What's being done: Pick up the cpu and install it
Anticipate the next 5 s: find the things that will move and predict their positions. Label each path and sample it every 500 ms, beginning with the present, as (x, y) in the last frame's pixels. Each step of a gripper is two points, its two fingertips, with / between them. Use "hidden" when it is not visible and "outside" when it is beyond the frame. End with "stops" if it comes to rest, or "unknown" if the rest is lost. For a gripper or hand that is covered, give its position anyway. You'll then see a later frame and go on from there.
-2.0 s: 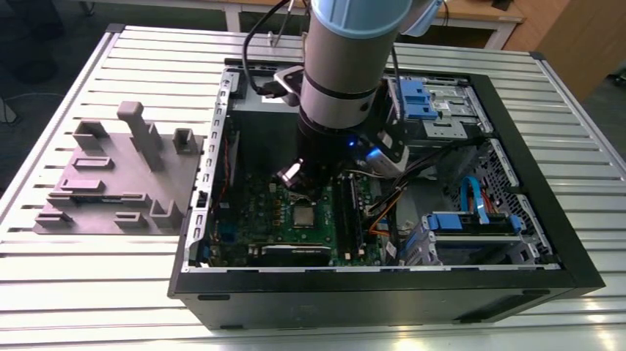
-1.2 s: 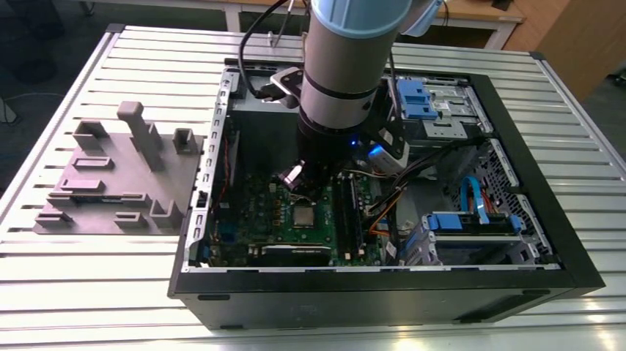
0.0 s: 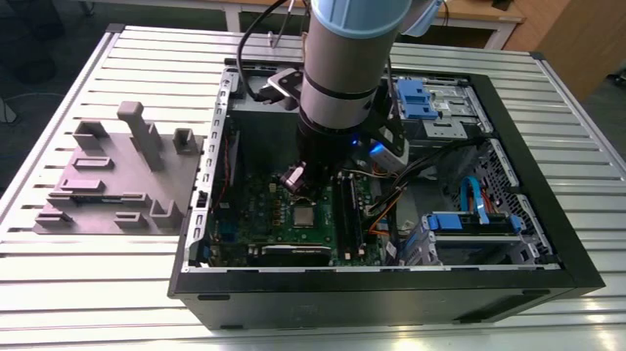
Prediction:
gripper: (316, 200)/(316, 200) (316, 199)/(316, 199) (316, 193)/(316, 193) (315, 194)/(315, 194) (319, 190)/(319, 190) (323, 184)/(323, 184) (327, 182)/(327, 183) (328, 179)/(328, 179) (330, 175)/(330, 176) (331, 172)/(330, 172) (332, 170)/(332, 170)

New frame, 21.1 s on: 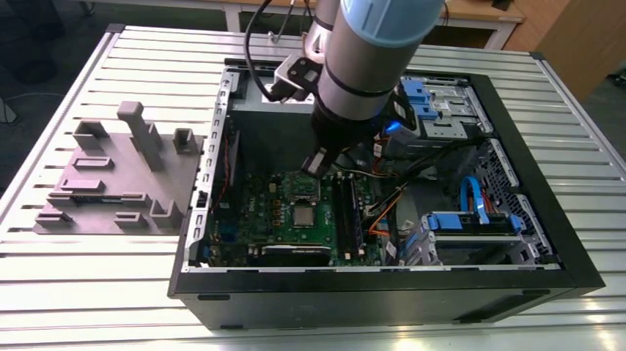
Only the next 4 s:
metal CPU socket retention plate: (304, 186) (304, 188) (304, 189) (304, 190) (304, 192) (304, 197) (304, 203) (304, 209) (304, 215)
gripper: (324, 171)/(324, 171) (324, 173)/(324, 174) (324, 177)/(324, 177) (324, 180)/(324, 180) (324, 182)/(324, 183) (324, 185)/(324, 185) (323, 188)/(323, 188) stops

